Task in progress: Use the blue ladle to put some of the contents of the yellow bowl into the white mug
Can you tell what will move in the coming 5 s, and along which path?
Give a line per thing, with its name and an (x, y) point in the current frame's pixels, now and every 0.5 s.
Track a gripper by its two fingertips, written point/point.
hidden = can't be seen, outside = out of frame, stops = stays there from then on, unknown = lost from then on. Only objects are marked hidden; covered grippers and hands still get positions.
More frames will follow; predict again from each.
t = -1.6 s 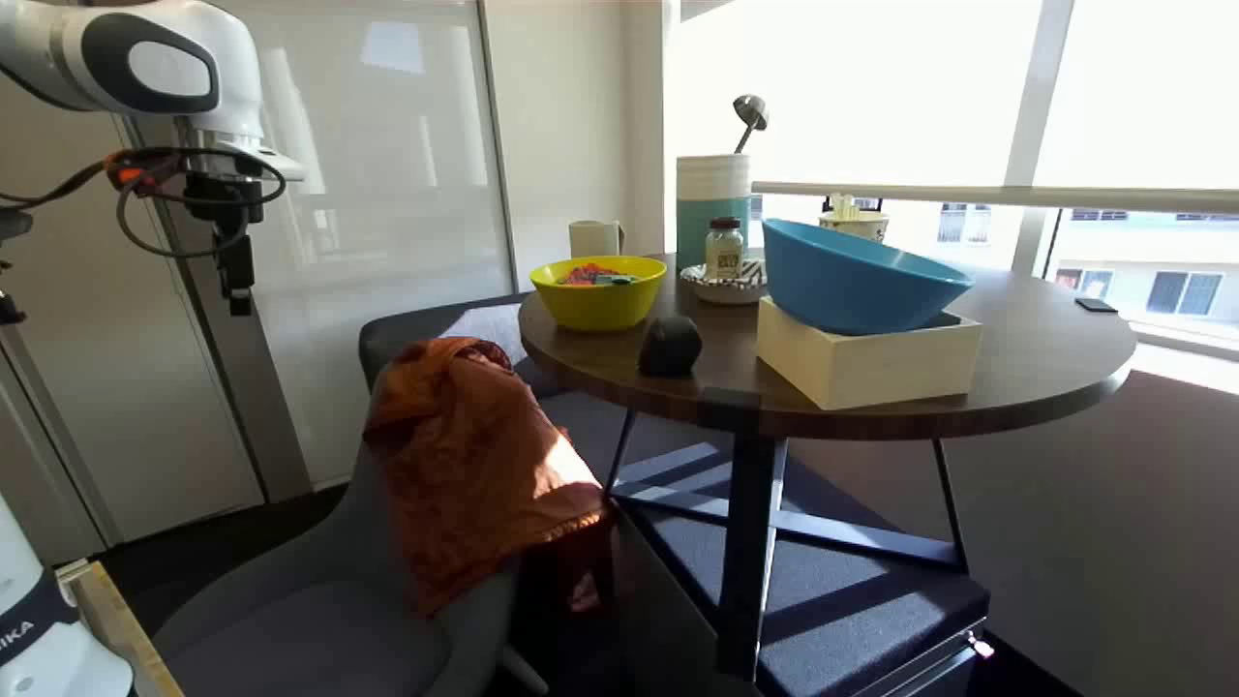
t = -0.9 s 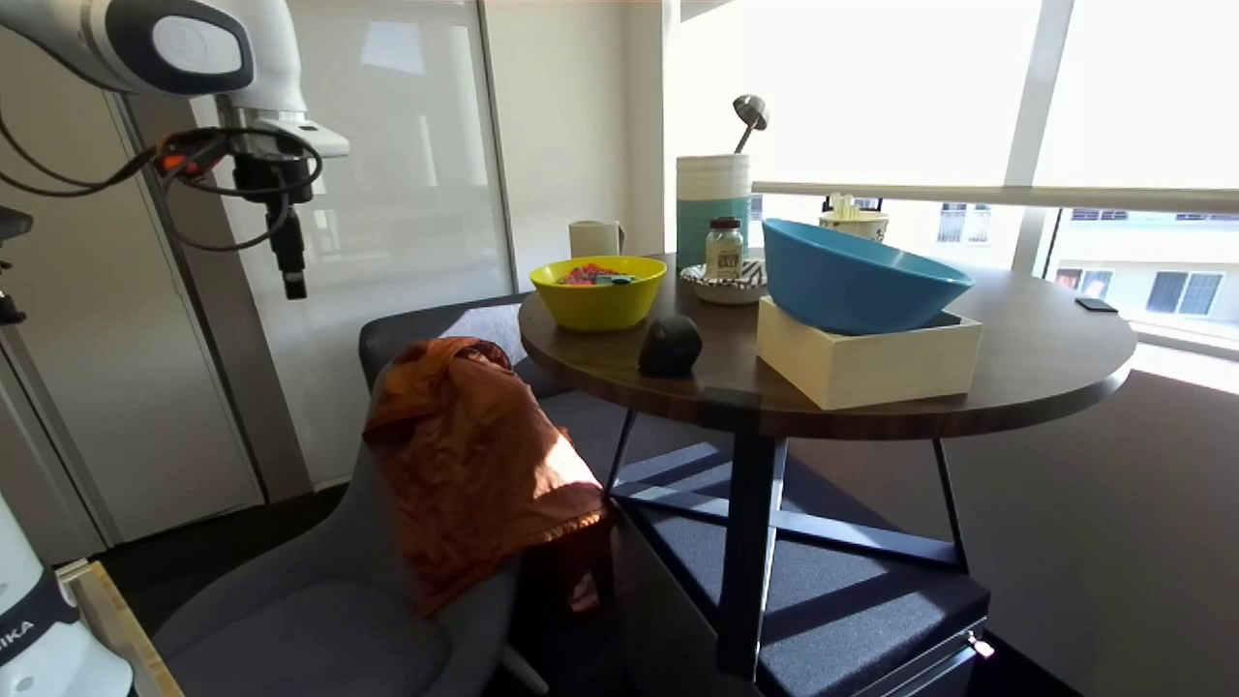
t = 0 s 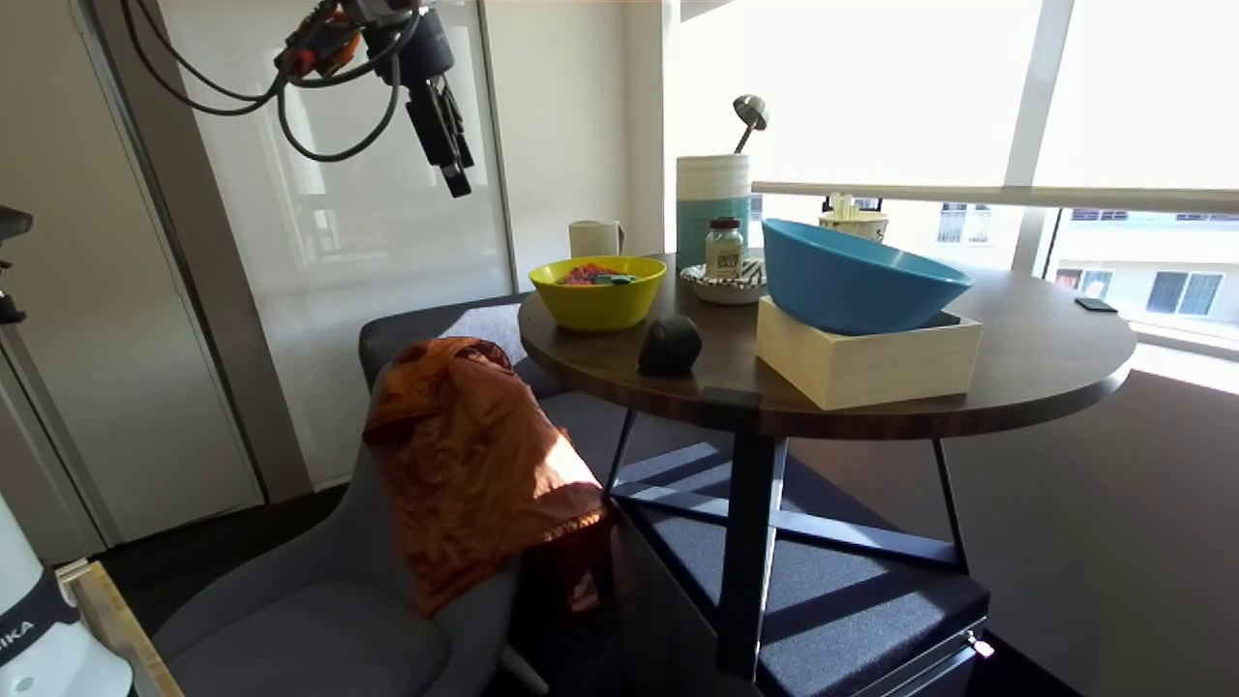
gripper: (464, 194)/(468, 169) (474, 204)/(482, 173) (509, 243)/(526, 186) (513, 244)/(529, 184) (549, 260)/(548, 194) (577, 276)/(579, 207) (612, 308)/(616, 239) (617, 319)/(624, 249) (616, 315)/(618, 244) (614, 312)/(611, 239) (628, 316)/(630, 245)

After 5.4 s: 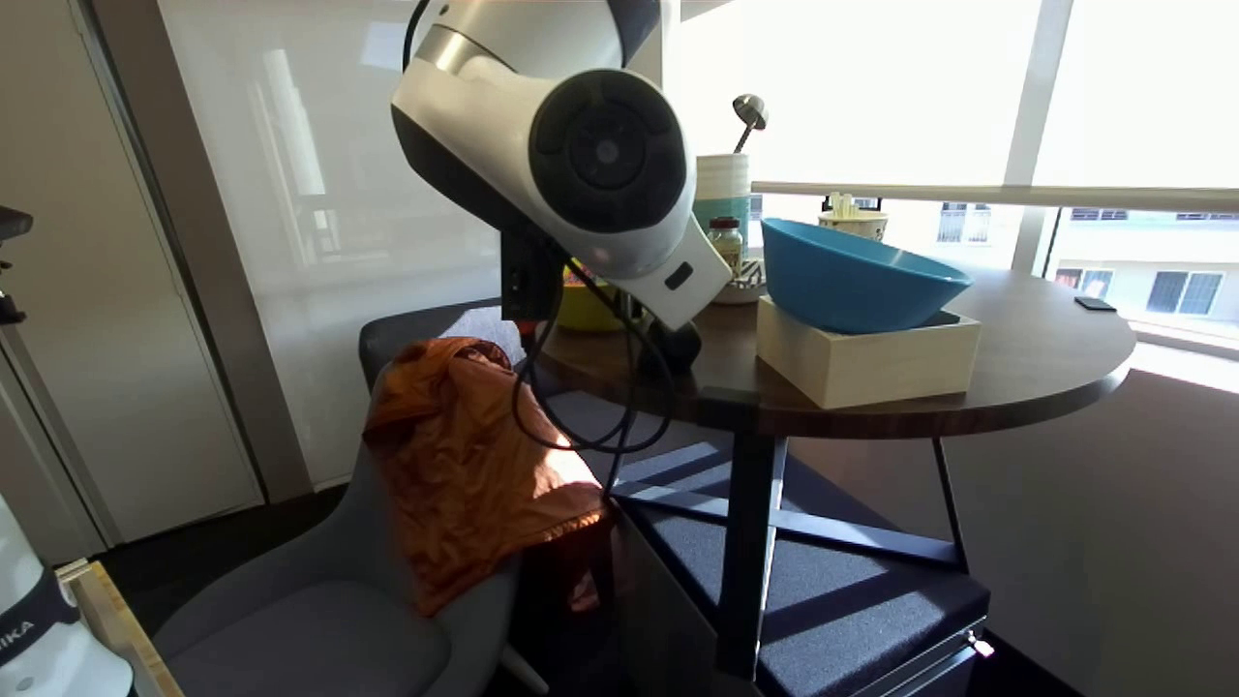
blue ladle: hidden hidden hidden hidden hidden (573, 159) (566, 134) (561, 178) (576, 203) (587, 210) (608, 213)
gripper: (627, 297)/(628, 227) (617, 290)/(618, 219) (616, 283)/(616, 234) (617, 264)/(617, 256) (623, 253)/(622, 246) (572, 140)/(569, 132) (559, 100)/(555, 93) (552, 154)/(548, 149) (564, 156)/(559, 154) (570, 163)/(565, 162) (595, 159)/(589, 160)

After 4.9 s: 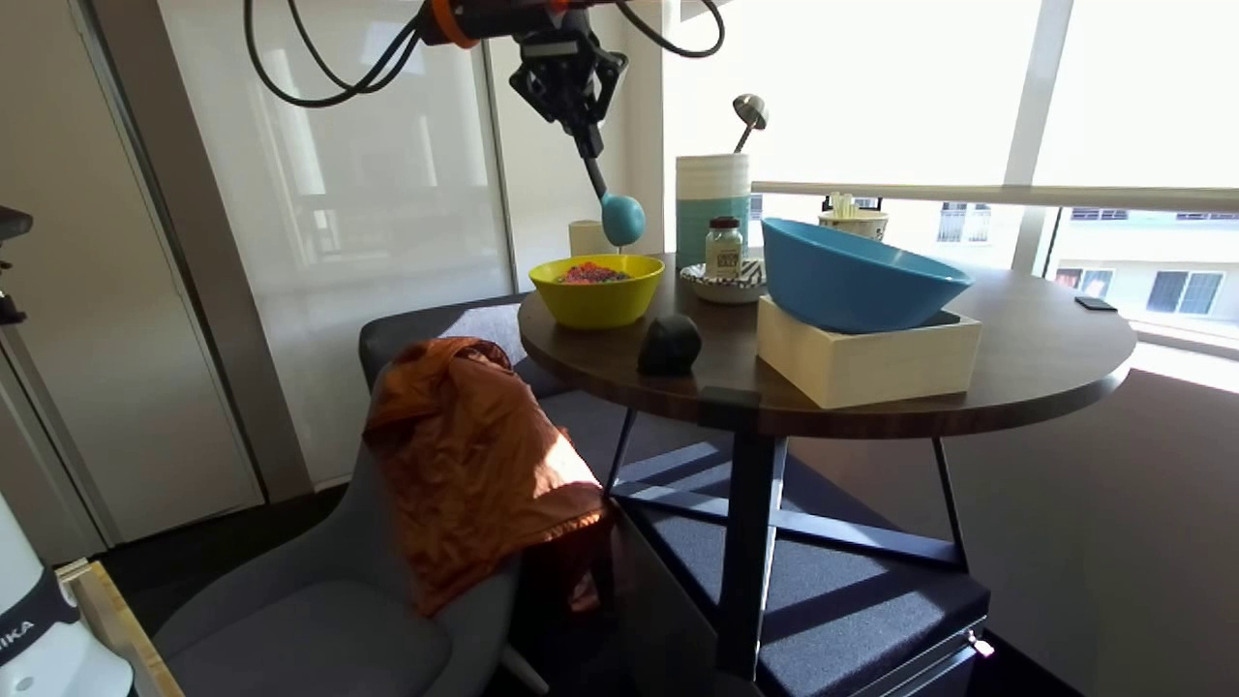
blue ladle: (616, 207) (588, 231) (620, 240) (655, 248) (664, 258) (644, 270) (636, 276) (632, 279) (624, 282) (615, 283) (609, 283)
yellow bowl: (596, 290) (596, 290) (609, 292) (623, 294) (637, 294) (637, 294) (634, 294) (630, 294) (625, 294) (619, 294) (614, 293)
gripper: (596, 155)/(590, 155) (570, 180)/(564, 181) (592, 205)/(586, 206) (630, 202)/(624, 204) (643, 206)/(637, 209) (619, 228)/(613, 230) (602, 232)/(596, 232) (604, 249)/(599, 248) (599, 262)/(594, 260) (571, 276)/(566, 273) (562, 281)/(559, 277)

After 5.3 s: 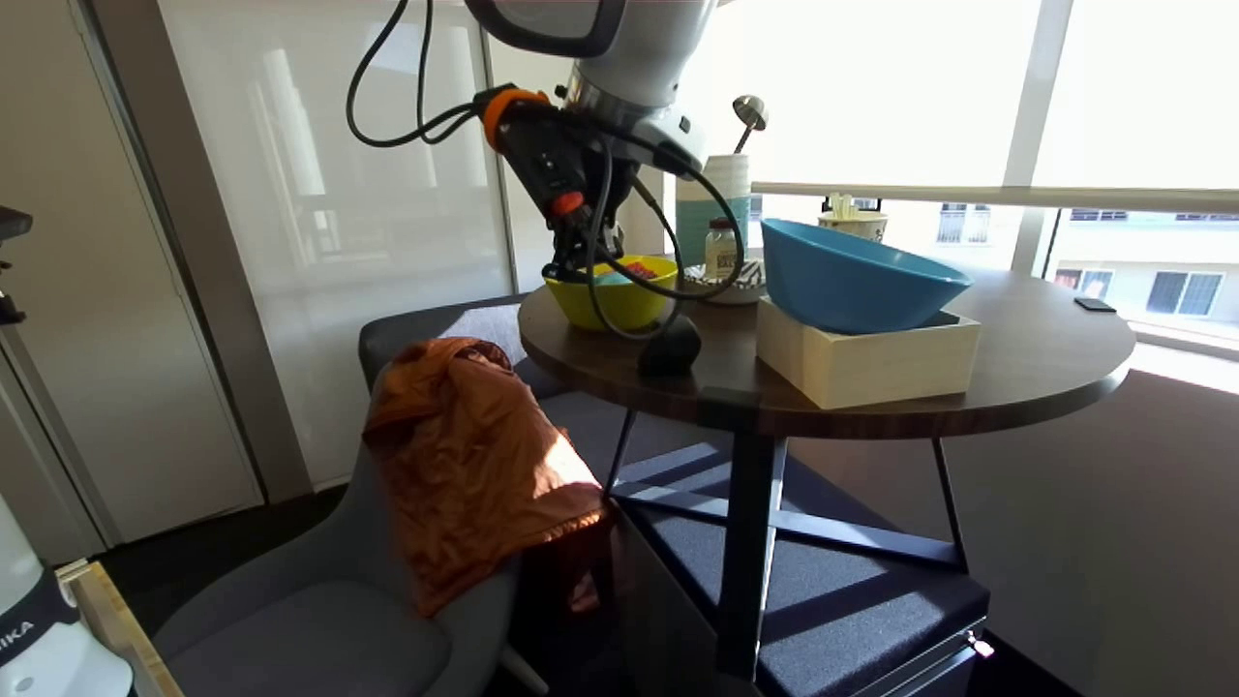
blue ladle: (606, 283) (607, 277) (609, 270) (609, 235) (609, 196) (607, 156) (594, 132) (587, 140) (590, 170) (596, 196) (595, 199)
gripper: (562, 281)/(559, 276) (560, 277)/(558, 272) (564, 266)/(562, 260) (565, 242)/(563, 236) (557, 201)/(556, 195) (557, 149)/(556, 142) (538, 125)/(536, 118) (535, 133)/(533, 126) (551, 166)/(549, 160) (555, 189)/(554, 184) (557, 196)/(555, 191)

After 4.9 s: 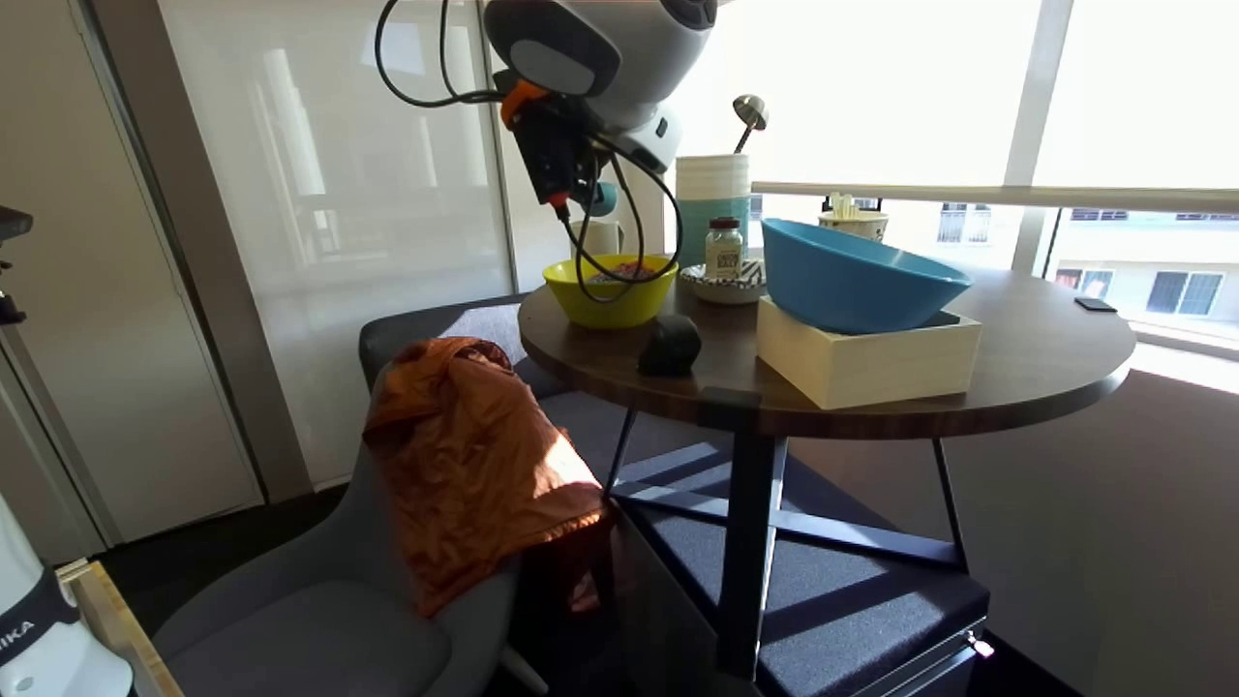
gripper: (556, 193)/(554, 188) (560, 198)/(558, 193) (564, 188)/(561, 183) (570, 190)/(566, 186) (568, 200)/(564, 197) (575, 197)/(570, 195) (579, 196)/(574, 194) (581, 193)/(577, 191) (575, 188)/(570, 186) stops

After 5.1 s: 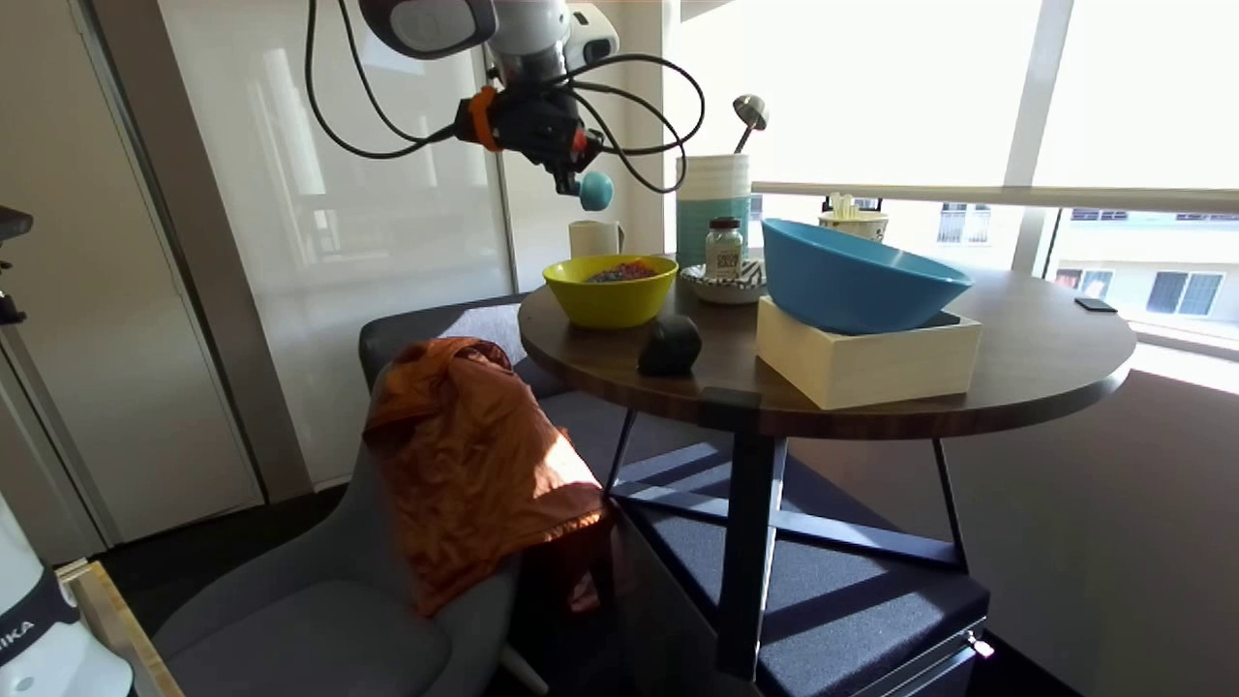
blue ladle: (591, 190) (595, 194) (599, 194) (602, 195) (602, 193) (598, 190) (595, 189) (594, 186) (592, 185) (589, 178) (591, 149)
gripper: (568, 188)/(563, 187) (572, 192)/(567, 192) (576, 191)/(570, 191) (579, 195)/(574, 195) (580, 193)/(575, 194) (575, 190)/(570, 191) (576, 189)/(571, 191) (573, 188)/(569, 189) (575, 181)/(571, 184) (562, 193)/(557, 194) (571, 149)/(565, 147)

